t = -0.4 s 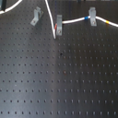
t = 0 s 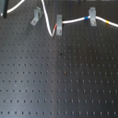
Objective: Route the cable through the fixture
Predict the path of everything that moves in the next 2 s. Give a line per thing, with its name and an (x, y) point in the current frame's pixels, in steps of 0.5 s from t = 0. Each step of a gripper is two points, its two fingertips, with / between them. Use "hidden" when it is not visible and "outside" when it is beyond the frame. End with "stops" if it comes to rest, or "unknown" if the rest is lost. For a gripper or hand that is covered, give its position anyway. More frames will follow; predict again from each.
robot gripper: outside outside (35, 1)/(37, 0) (34, 4)/(35, 2) (33, 7)/(34, 5)

